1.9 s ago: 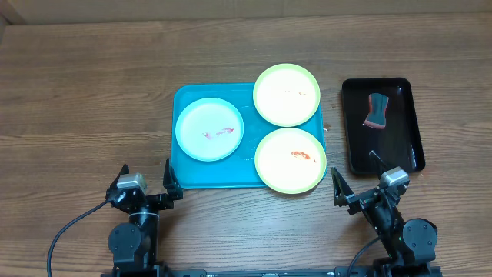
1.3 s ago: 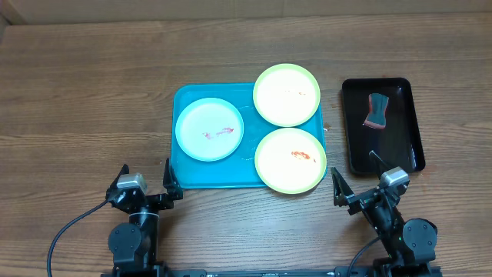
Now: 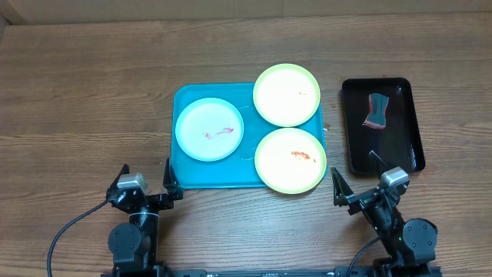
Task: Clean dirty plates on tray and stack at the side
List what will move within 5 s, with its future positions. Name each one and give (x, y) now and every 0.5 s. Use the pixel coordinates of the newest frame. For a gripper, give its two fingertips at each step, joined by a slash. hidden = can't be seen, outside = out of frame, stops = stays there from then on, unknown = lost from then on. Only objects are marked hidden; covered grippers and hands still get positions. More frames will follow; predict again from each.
robot's left gripper: (128, 166)/(167, 160) (130, 166)/(171, 163) (125, 165)/(169, 163) (136, 144)/(177, 141) (152, 139)/(187, 131) (167, 133)/(194, 125) (168, 145)/(188, 137) (178, 150)/(190, 145) (176, 137)/(188, 132) (176, 134)/(188, 130) (178, 131)/(187, 129)
robot's right gripper: (331, 169)/(369, 153) (331, 170)/(369, 153) (342, 170)/(384, 150) (336, 146)/(376, 132) (316, 133)/(350, 129) (316, 131)/(344, 128) stops

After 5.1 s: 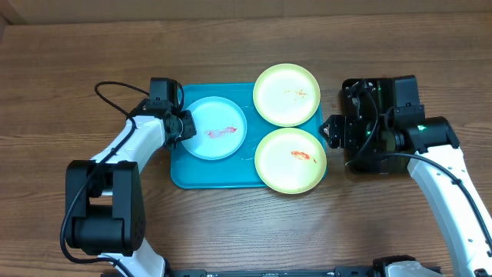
light blue plate: (213, 128) (216, 127) (217, 126) (217, 126) (217, 126) (217, 126) (220, 127) (223, 129) stops
green and pink sponge: hidden hidden (377, 111) (377, 111) (377, 111) (379, 109) (312, 98) (256, 107) (243, 124) (238, 128) (223, 137)
robot's left gripper: (180, 132)/(186, 130) (184, 132)/(184, 132) (184, 133)/(184, 132) (184, 133)/(184, 132) (184, 133)/(184, 132) (184, 132)/(184, 132) (187, 133)/(187, 133) (193, 138)/(193, 138) stops
robot's right gripper: (319, 131)/(345, 129) (325, 129)/(347, 129) (368, 101)/(389, 109) (373, 104)/(387, 108) (378, 112)/(379, 112) (380, 110)/(380, 110) (318, 85)/(318, 85) (250, 111)/(250, 111) (244, 120)/(244, 120) (239, 125)/(239, 125) (219, 142)/(219, 142)

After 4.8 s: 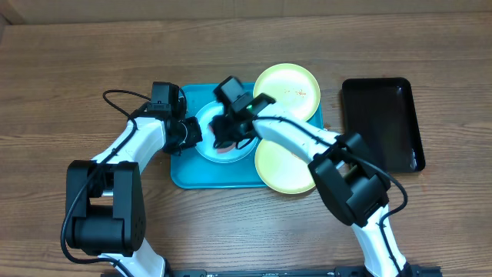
green and pink sponge: (222, 137) (225, 137) (230, 133) (236, 128) (236, 125) (214, 125) (224, 124) (234, 122) (252, 107) (269, 93) (286, 79)
robot's left gripper: (195, 140)/(195, 140) (195, 140)/(195, 140) (195, 140)/(195, 140) (195, 140)/(195, 140) (195, 140)/(195, 140) (195, 140)/(195, 140) (195, 140)/(195, 140) (195, 140)/(195, 140) (195, 140)/(196, 140) (196, 138)/(196, 138) (185, 129)/(185, 129)
robot's right gripper: (220, 138)/(220, 138) (231, 134)/(231, 134) (226, 115)/(226, 115) (227, 144)/(227, 144) (242, 115)/(242, 115) (215, 128)/(215, 128) (228, 146)/(228, 146) (239, 110)/(240, 110) (251, 89)/(251, 89) (289, 75)/(289, 75) (287, 80)/(287, 80)

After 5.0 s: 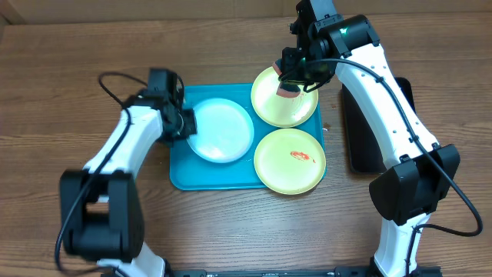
light blue plate: (219, 130) (194, 96) (194, 99) (187, 88) (184, 86) (191, 92) (198, 99) (140, 104) (128, 121) (130, 126) (130, 126)
robot's left gripper: (185, 129)/(185, 129) (153, 97)/(153, 97) (157, 96)/(157, 96) (163, 94)/(163, 94) (161, 93)/(161, 93) (164, 94)/(164, 94) (168, 106)/(168, 106) (100, 122)/(100, 122) (101, 142)/(101, 142) (106, 155)/(112, 150) (119, 115)/(134, 106)

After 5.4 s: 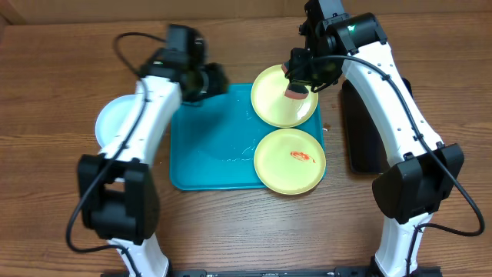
yellow plate with faint stain: (284, 96) (284, 96) (280, 94) (272, 95) (250, 104) (228, 113) (230, 117) (230, 117) (231, 115) (233, 115) (235, 116)
green and pink sponge: (294, 81) (294, 81) (295, 81) (295, 82) (296, 82) (296, 82) (296, 82) (296, 82) (291, 81) (281, 88) (269, 101)
robot's left gripper: (212, 88)/(230, 83) (247, 106)/(258, 102) (253, 104)/(254, 104) (233, 98)/(233, 98) (202, 97)/(203, 97) (192, 95)/(207, 99) (198, 113)/(208, 111) (195, 123)/(203, 121) (200, 121)/(201, 121) (205, 122)/(205, 121) (208, 123)/(208, 122)
robot's right gripper: (296, 81)/(296, 81) (296, 82)/(296, 82) (296, 82)/(296, 82) (296, 82)/(296, 82) (296, 82)/(296, 82) (296, 83)/(296, 83) (296, 83)/(296, 83) (296, 83)/(296, 83) (296, 82)/(296, 82) (262, 91)/(262, 91) (258, 109)/(258, 109)

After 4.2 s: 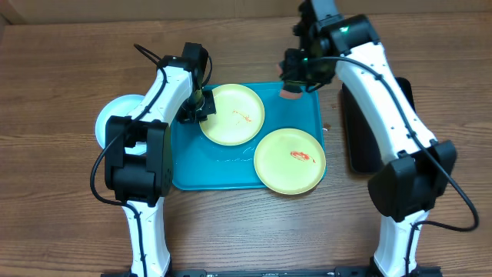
yellow plate with faint stain: (231, 115) (234, 115) (236, 116) (237, 116) (239, 117) (240, 114) (241, 115) (242, 116) (244, 118) (230, 109) (217, 100)
green and pink sponge: (289, 81) (276, 94) (263, 106) (246, 117) (241, 124) (257, 111) (261, 107) (262, 107) (262, 108) (274, 82) (285, 56)
robot's left gripper: (201, 121)/(201, 121) (210, 122)/(210, 122) (207, 123)/(207, 123) (207, 123)/(208, 123) (208, 123)/(209, 123) (209, 124)/(210, 124) (209, 124)/(209, 124) (209, 124)/(210, 124) (212, 124)/(212, 124) (209, 126)/(209, 126) (185, 103)/(185, 103)
robot's right gripper: (286, 81)/(286, 81) (256, 101)/(256, 101) (259, 112)/(259, 112) (245, 117)/(245, 117) (239, 129)/(239, 129) (265, 110)/(265, 110) (237, 112)/(237, 112) (240, 128)/(240, 128) (262, 106)/(262, 106) (260, 71)/(260, 71) (288, 54)/(288, 54)

